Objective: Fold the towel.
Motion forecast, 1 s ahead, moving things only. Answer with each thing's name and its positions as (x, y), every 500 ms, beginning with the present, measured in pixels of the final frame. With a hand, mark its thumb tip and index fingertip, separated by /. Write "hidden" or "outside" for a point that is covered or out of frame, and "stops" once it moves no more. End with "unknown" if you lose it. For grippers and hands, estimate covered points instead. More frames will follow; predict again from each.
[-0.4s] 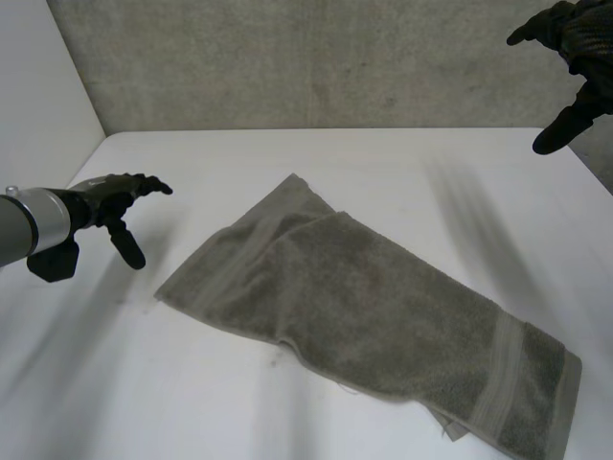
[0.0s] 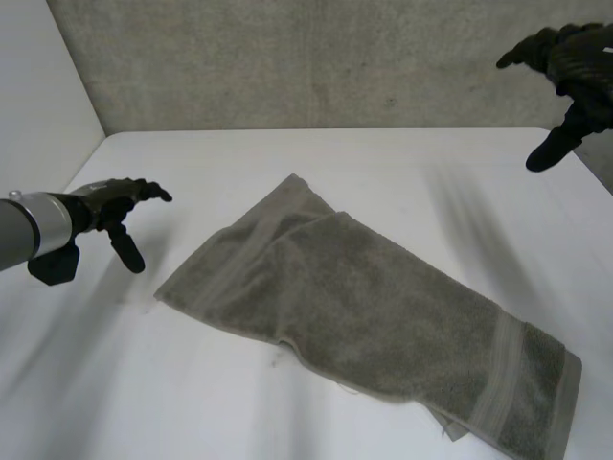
left robot hand: (139, 269)/(171, 199) (162, 296)/(197, 227) (237, 335)/(281, 265)
right robot hand: (531, 166)/(497, 66) (501, 309)/(450, 233) (470, 381)/(413, 303)

